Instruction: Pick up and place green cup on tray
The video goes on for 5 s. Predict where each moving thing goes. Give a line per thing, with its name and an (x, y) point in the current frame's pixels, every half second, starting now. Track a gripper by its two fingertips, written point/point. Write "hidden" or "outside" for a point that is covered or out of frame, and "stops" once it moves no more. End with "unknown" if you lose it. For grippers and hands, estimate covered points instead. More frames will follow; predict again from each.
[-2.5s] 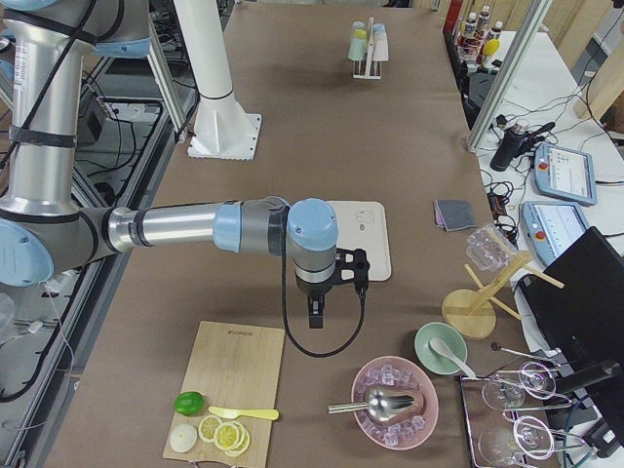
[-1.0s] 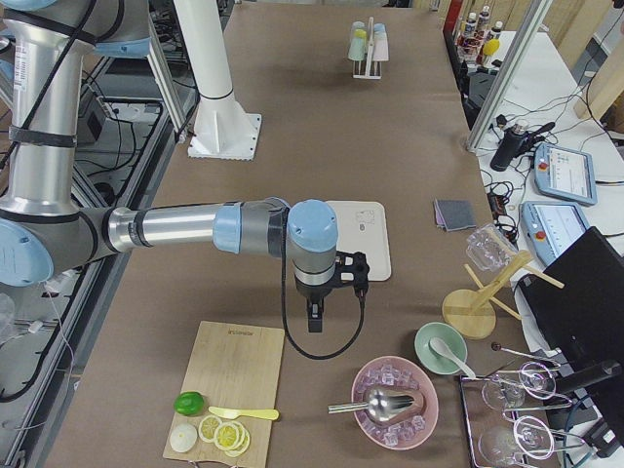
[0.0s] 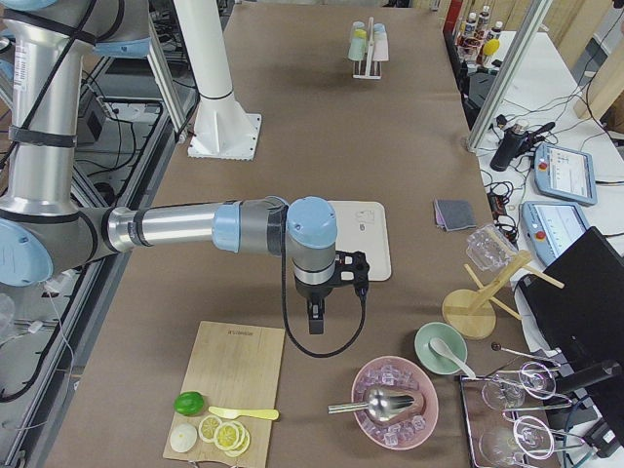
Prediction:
robot's left gripper: outside outside outside outside outside outside outside outside outside/(320, 6) (328, 10)/(314, 19) (326, 24)/(310, 32)
robot's right gripper: (316, 293)/(317, 328) (316, 293)/(317, 328) (314, 297)/(314, 333) (313, 302)/(313, 337) (316, 298)/(318, 333) (322, 282)/(325, 315) (333, 279)/(338, 309) (349, 269)/(355, 297) (361, 271)/(366, 295) (365, 271)/(369, 290) (366, 269)/(370, 286)

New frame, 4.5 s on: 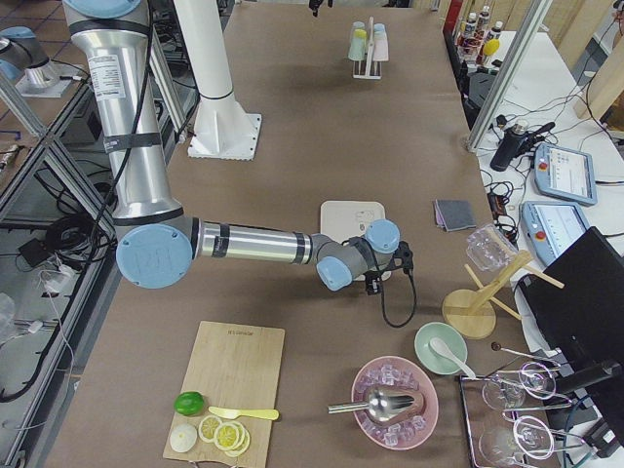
cream rectangular tray: (356, 240) (356, 240) (356, 240) (355, 239) (354, 238) (352, 236) (349, 234) (349, 204) (350, 163) (350, 131) (344, 131)
robot's left gripper: (328, 11)/(314, 19) (326, 25)/(310, 33) (316, 39)/(299, 48) (314, 43)/(298, 51) (319, 41)/(308, 44) (322, 43)/(314, 41) (324, 48)/(318, 43) (336, 48)/(330, 43) (347, 49)/(340, 43) (350, 53)/(342, 46) (353, 52)/(345, 44)
robot's right gripper: (365, 271)/(369, 289) (366, 269)/(370, 286) (366, 272)/(368, 283) (367, 275)/(368, 280) (366, 275)/(368, 280) (366, 276)/(367, 279) (368, 273)/(368, 275) (375, 245)/(375, 247) (373, 189)/(373, 191) (357, 152)/(357, 153) (348, 148)/(348, 150)

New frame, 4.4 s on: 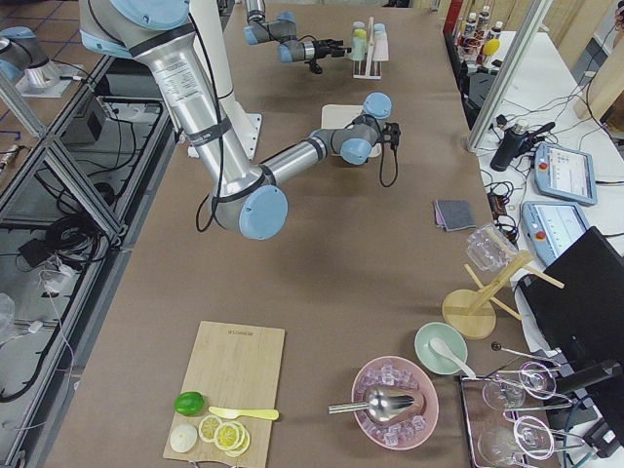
cream rectangular tray: (351, 131) (345, 131) (340, 131) (334, 132) stops
robot's left gripper: (350, 52)/(342, 45) (352, 52)/(344, 45) (354, 50)/(347, 42) (356, 52)/(348, 44) (358, 52)/(349, 44) (360, 51)/(351, 44) (360, 51)/(352, 43) stops
robot's right gripper: (360, 158)/(360, 159) (349, 148)/(349, 149) (344, 151)/(344, 153) (346, 151)/(346, 162) (355, 152)/(355, 172) (369, 168)/(372, 190) (367, 190)/(369, 213) (341, 247)/(346, 275) (301, 292)/(307, 325) (285, 316)/(291, 352) (296, 320)/(296, 356)

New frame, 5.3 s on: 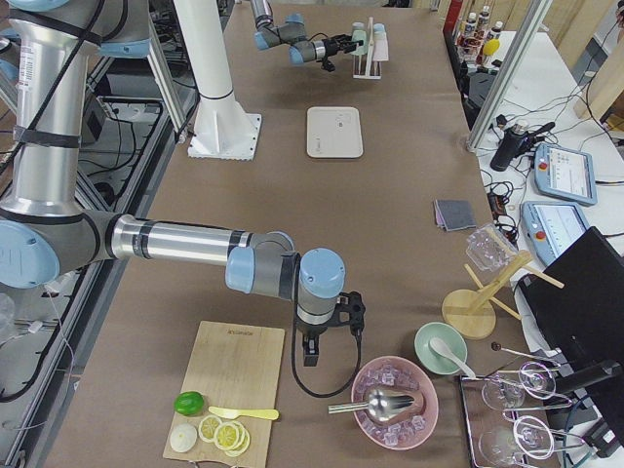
green cup: (359, 43) (358, 32) (357, 22) (356, 11) (359, 2) (352, 24) (344, 49) (341, 60) (337, 71) (338, 85) (340, 101)
robot's left gripper: (362, 45)/(356, 40) (361, 39)/(356, 35) (361, 30)/(356, 26) (359, 10)/(353, 7) outside (362, 17)/(355, 23) (352, 43)/(342, 54) (347, 63)/(337, 75) (342, 72)/(331, 83) (341, 86)/(331, 93) (344, 106)/(334, 112)

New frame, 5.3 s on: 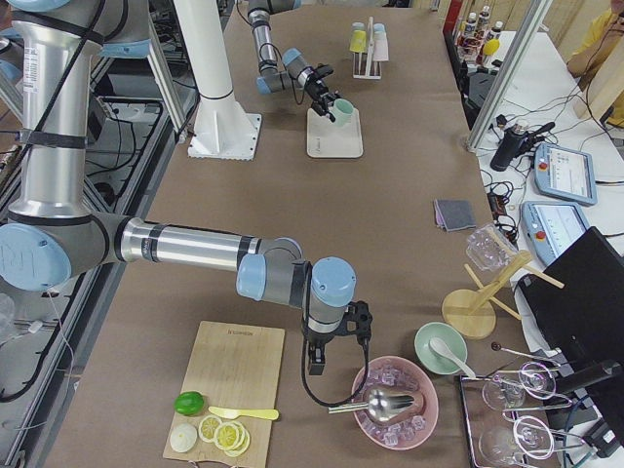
green cup: (341, 111) (340, 116) (339, 119) (337, 121) stops
robot's left gripper: (345, 117)/(335, 122) (344, 122)/(334, 127) (344, 125)/(334, 132) (344, 125)/(334, 132) (342, 118)/(328, 126) (339, 105)/(324, 113) (336, 94)/(321, 104) (334, 91)/(317, 102) (354, 70)/(340, 78) (381, 32)/(372, 41) (388, 4)/(382, 13)

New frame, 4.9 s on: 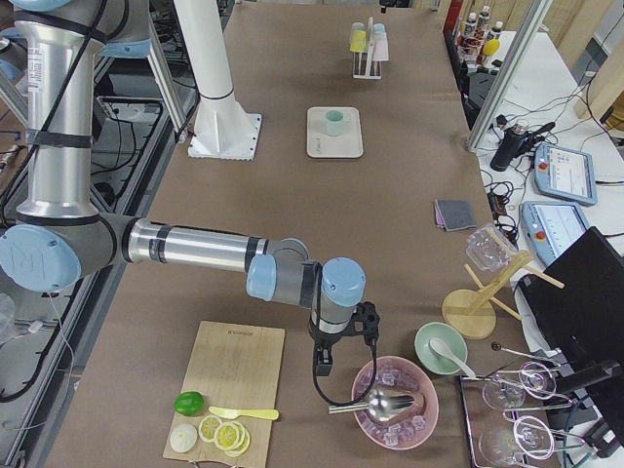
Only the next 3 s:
robot's left gripper: (388, 7)/(381, 16) outside outside outside stops

